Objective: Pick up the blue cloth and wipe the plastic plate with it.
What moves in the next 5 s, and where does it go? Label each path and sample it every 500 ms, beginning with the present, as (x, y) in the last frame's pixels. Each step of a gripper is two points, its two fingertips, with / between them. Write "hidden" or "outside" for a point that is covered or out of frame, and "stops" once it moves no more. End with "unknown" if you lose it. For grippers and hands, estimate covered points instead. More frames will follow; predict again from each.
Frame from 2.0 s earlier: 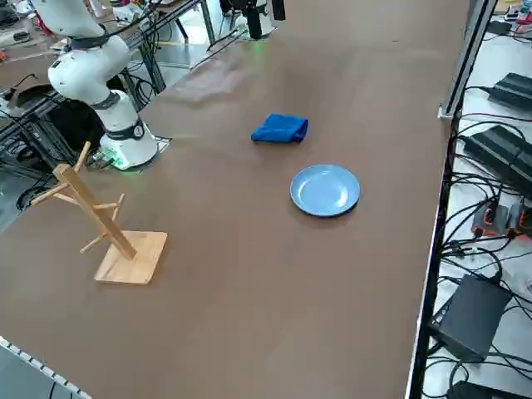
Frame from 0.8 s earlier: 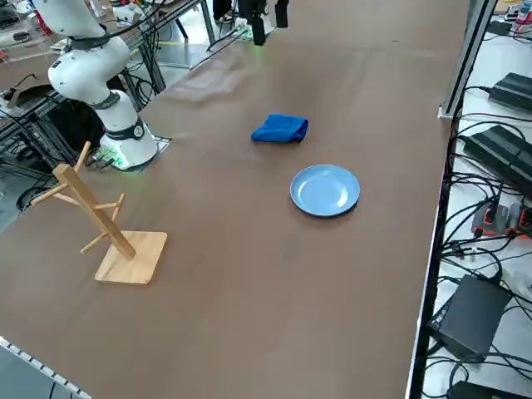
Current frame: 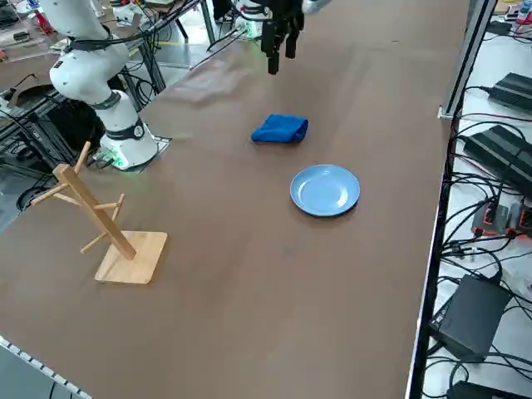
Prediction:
gripper: (273, 73)/(291, 58) (286, 72)/(300, 58) (288, 67)/(302, 54) (294, 77)/(305, 64) (294, 95)/(304, 83) (293, 107)/(304, 96) (285, 118)/(297, 108) (278, 116)/(289, 107) (276, 121)/(287, 112) (279, 124)/(289, 115) (279, 125)/(289, 116)

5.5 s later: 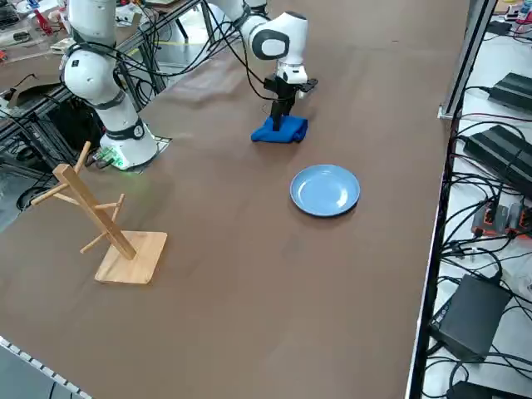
blue cloth: (281, 130) (281, 130) (282, 130) (286, 129) (291, 124) (296, 119) (301, 126) (307, 138) (312, 149) (313, 155) (317, 175)
gripper: (276, 130)/(286, 121) (278, 132)/(285, 124) (281, 131)/(285, 127) (287, 127)/(287, 127) (293, 124)/(293, 123) (296, 114)/(296, 114) (298, 108)/(299, 107) (300, 124)/(300, 123) (309, 143)/(310, 142) (310, 149)/(311, 148) (314, 167)/(315, 166)

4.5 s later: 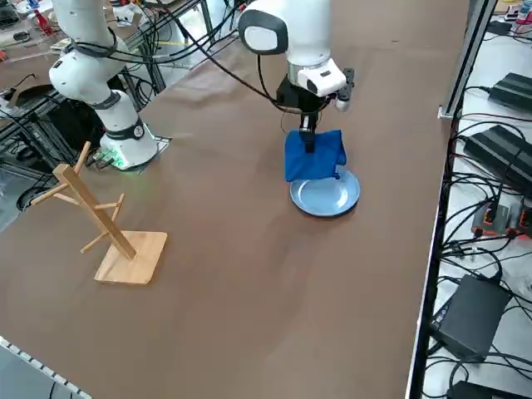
blue cloth: (313, 155) (317, 175) (317, 186) (316, 194) (316, 196) (316, 196) (317, 194) (320, 190) (324, 185) (332, 185) (338, 188)
gripper: (310, 149)/(311, 148) (314, 167)/(315, 166) (313, 187)/(313, 186) (311, 197)/(312, 196) (311, 202)/(311, 200) (310, 204)/(310, 202) (311, 201)/(312, 200) (315, 194)/(316, 192) (319, 188)/(320, 187) (329, 187)/(330, 186) (336, 193)/(336, 192)

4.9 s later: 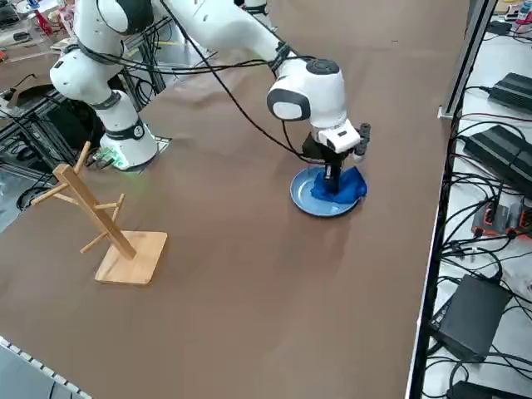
blue cloth: (339, 186) (334, 192) (330, 196) (330, 190) (329, 185) (329, 184) (326, 195) (323, 194) (321, 183) (325, 184) (332, 188)
gripper: (336, 190)/(336, 189) (331, 206)/(331, 205) (321, 203)/(321, 202) (316, 185)/(317, 184) (320, 178)/(320, 176) (327, 187)/(327, 186) (322, 202)/(322, 201) (318, 201)/(318, 199) (316, 187)/(317, 186) (319, 182)/(319, 181) (328, 191)/(328, 190)

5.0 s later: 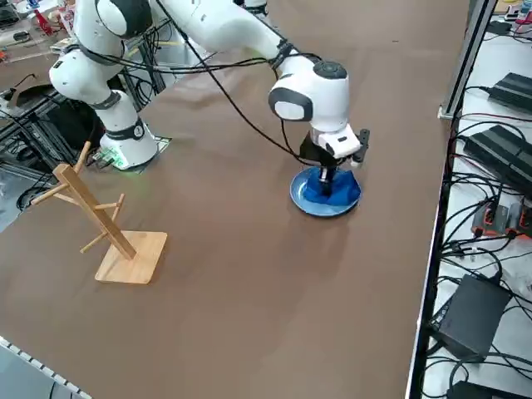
blue cloth: (332, 188) (323, 187) (314, 185) (312, 182) (318, 177) (319, 186) (320, 195) (323, 192) (326, 186) (328, 184) (329, 194)
gripper: (328, 191)/(328, 190) (321, 208)/(321, 206) (306, 199)/(307, 197) (307, 183)/(307, 182) (315, 181)/(316, 180) (325, 193)/(326, 192) (317, 204)/(318, 203) (310, 196)/(311, 195) (314, 184)/(315, 183) (328, 188)/(329, 187) (330, 202)/(331, 201)

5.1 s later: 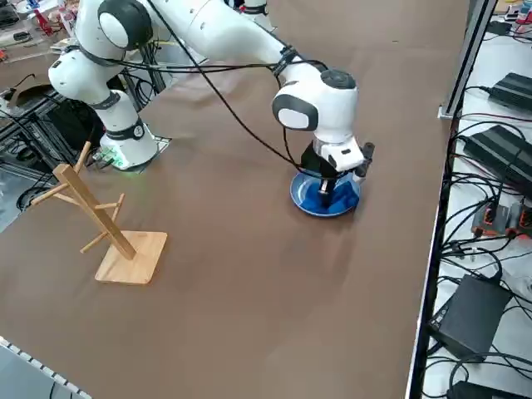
blue cloth: (329, 197) (324, 176) (320, 155) (313, 133) (300, 109) (289, 101) (279, 111) (272, 119) (274, 122) stops
gripper: (327, 204)/(327, 203) (311, 195)/(311, 193) (309, 170)/(310, 169) (314, 120)/(315, 119) (302, 95)/(303, 94) (284, 92)/(284, 91) (276, 104)/(277, 103) (269, 118)/(270, 117) (271, 120)/(276, 114) (288, 120)/(300, 106) (310, 133)/(322, 117)

